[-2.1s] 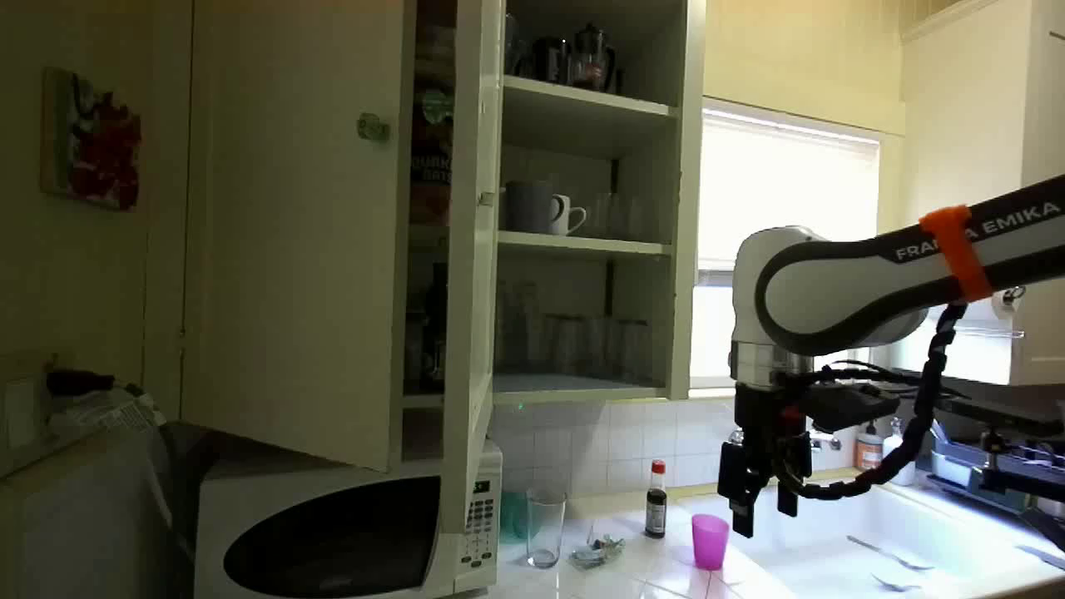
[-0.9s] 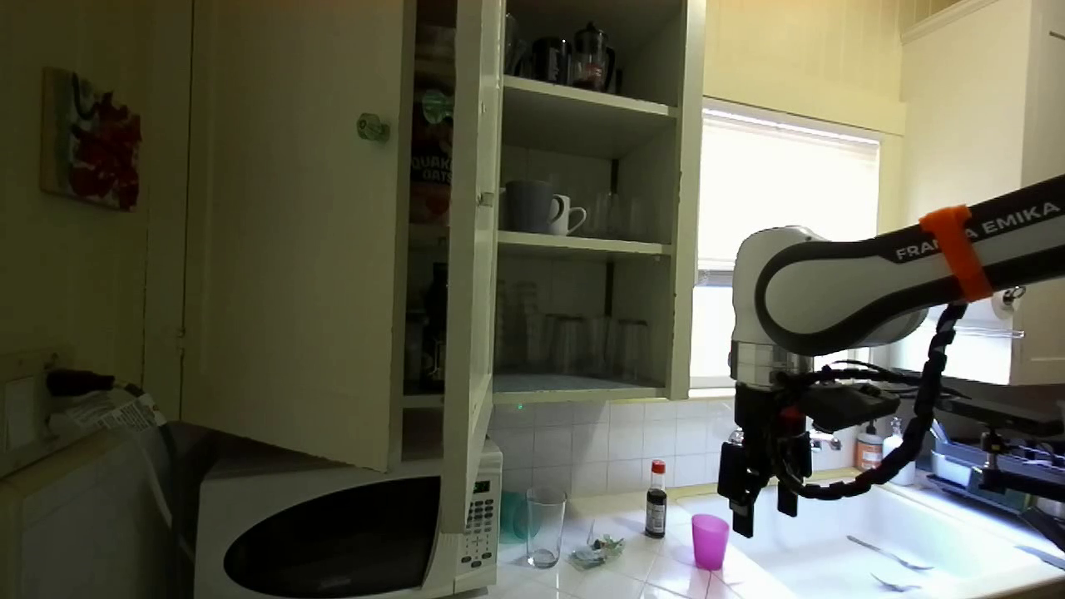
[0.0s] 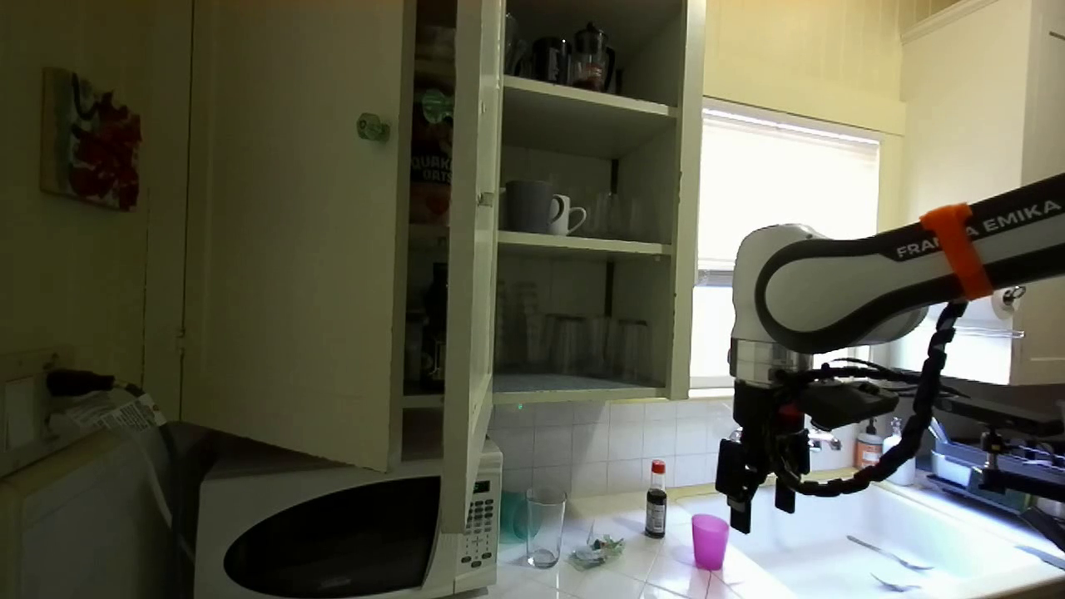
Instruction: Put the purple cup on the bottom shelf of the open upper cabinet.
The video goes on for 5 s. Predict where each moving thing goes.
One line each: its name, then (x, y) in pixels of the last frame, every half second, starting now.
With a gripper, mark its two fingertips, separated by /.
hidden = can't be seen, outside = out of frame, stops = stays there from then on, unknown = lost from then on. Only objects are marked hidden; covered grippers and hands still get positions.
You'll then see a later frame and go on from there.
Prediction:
gripper: (783, 511)/(743, 531) (772, 486)/(727, 500) (778, 472)/(741, 492) (783, 471)/(753, 495) (774, 464)/(741, 486) (710, 454)/(682, 478) (696, 498)/(671, 526) (700, 497)/(677, 528) (704, 504)/(685, 543) (703, 531)/(682, 567) (710, 537)/(687, 571)

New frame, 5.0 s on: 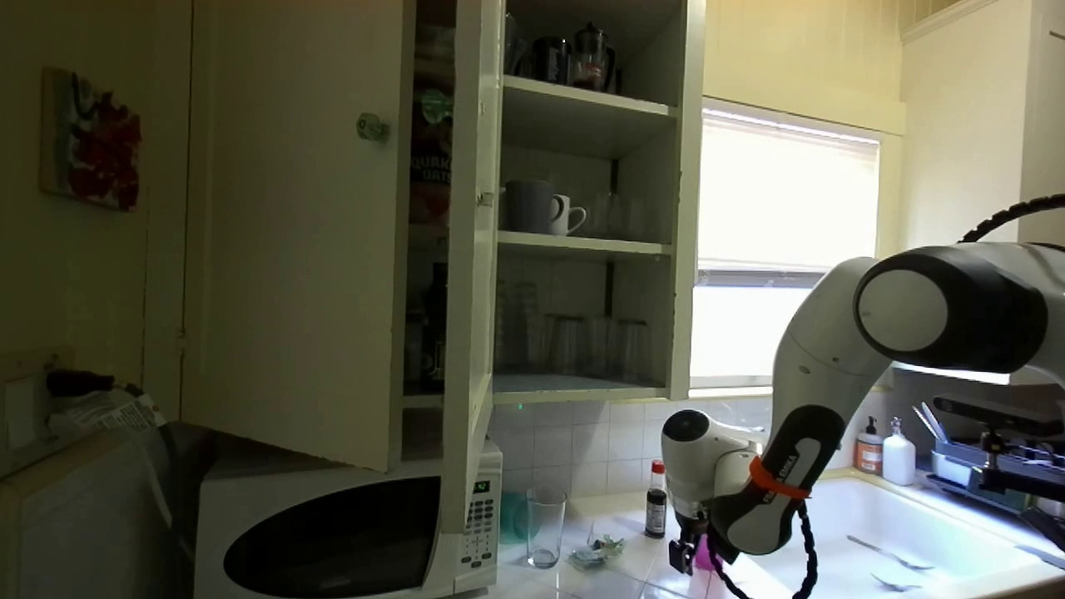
purple cup: (709, 541) (709, 541) (709, 541) (709, 541) (709, 541) (714, 544) (721, 501) (696, 437) (664, 418) (688, 404) (680, 389)
gripper: (710, 537)/(687, 571) (713, 528)/(689, 561) (717, 517)/(693, 547) (701, 521)/(677, 549) (699, 542)/(681, 563) (708, 566)/(704, 570) (719, 514)/(718, 516) (688, 453)/(687, 455) (644, 449)/(644, 451) (693, 424)/(693, 426) (680, 413)/(681, 415)

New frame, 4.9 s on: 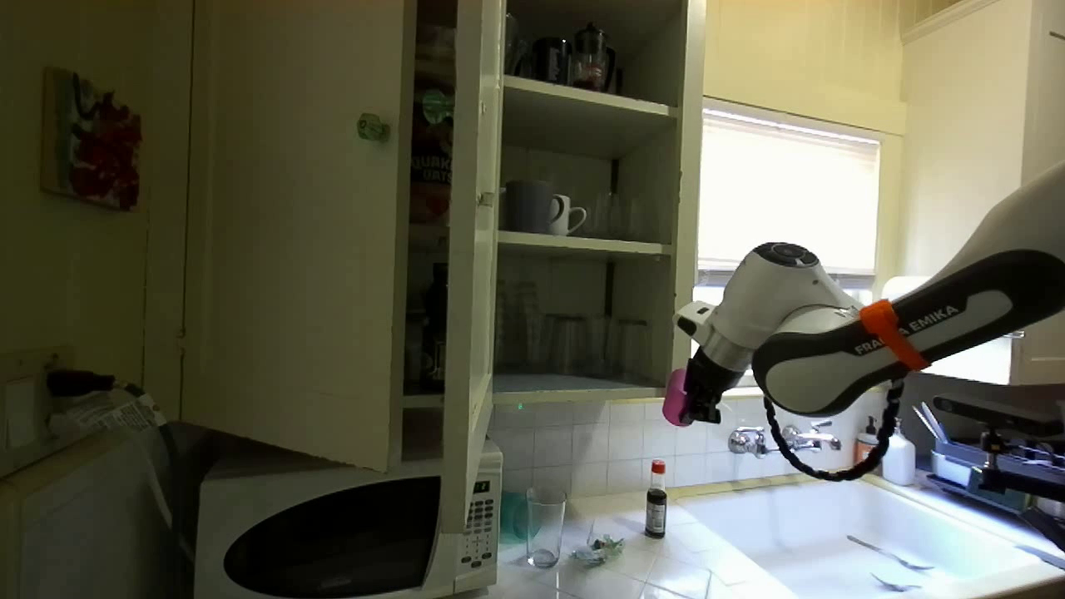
purple cup: (682, 398) (664, 332) (629, 312) (616, 330) (604, 343) (599, 325) (581, 335) (584, 361) (581, 364) (588, 364) (604, 357)
gripper: (684, 419)/(684, 422) (670, 348)/(671, 350) (632, 330)/(633, 332) (628, 336)/(630, 338) (608, 365)/(609, 367) (607, 337)/(608, 338) (590, 348)/(591, 349) (596, 377)/(597, 377) (590, 375)/(591, 376) (591, 383)/(591, 383) (607, 372)/(607, 373)

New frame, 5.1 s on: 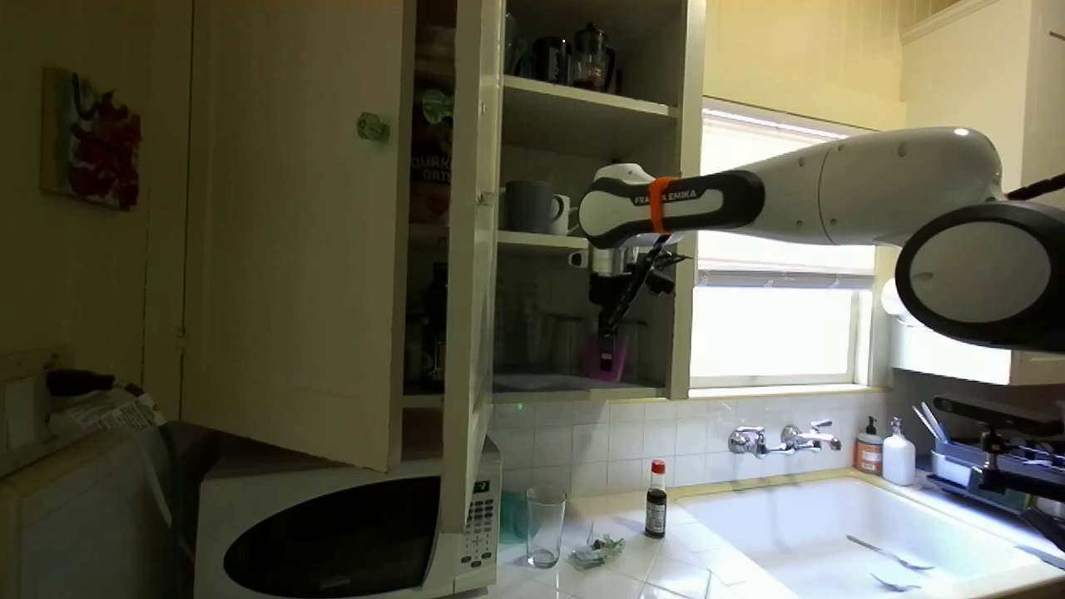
purple cup: (606, 356) (599, 350) (591, 351) (564, 353) (552, 353) (556, 360) stops
gripper: (607, 370)/(607, 371) (595, 360)/(594, 361) (588, 360)/(587, 361) (560, 360)/(559, 361) (549, 364)/(548, 365) (554, 370)/(554, 372) (561, 365)/(556, 375) (565, 348)/(555, 370) (562, 342)/(552, 365) (563, 324)/(548, 348) (577, 309)/(552, 330)

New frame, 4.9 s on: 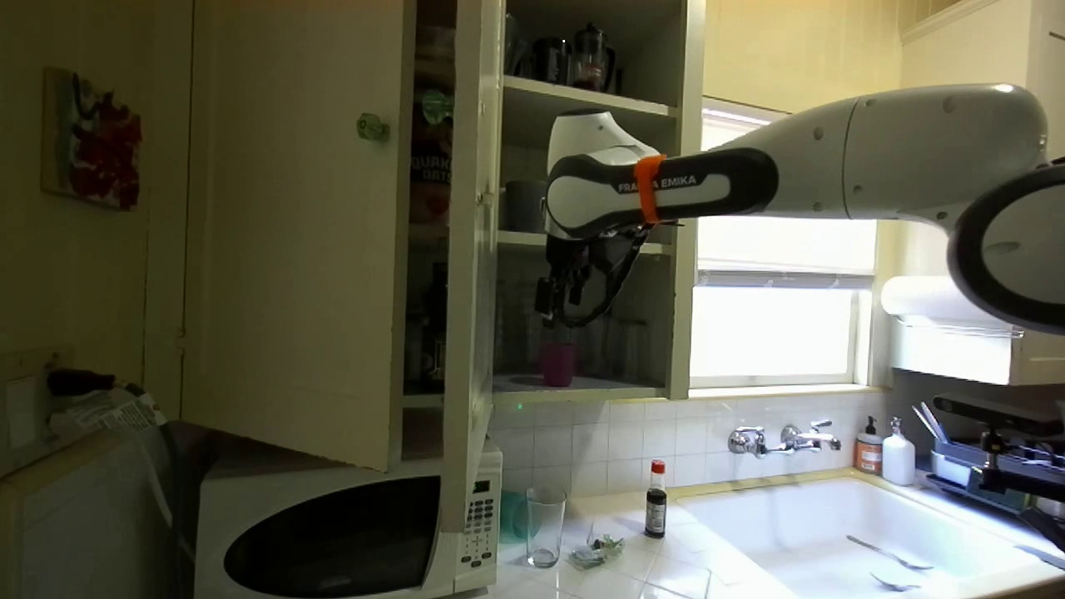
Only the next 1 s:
gripper: (575, 305)/(551, 327) (615, 348)/(582, 361) (652, 372)/(616, 384)

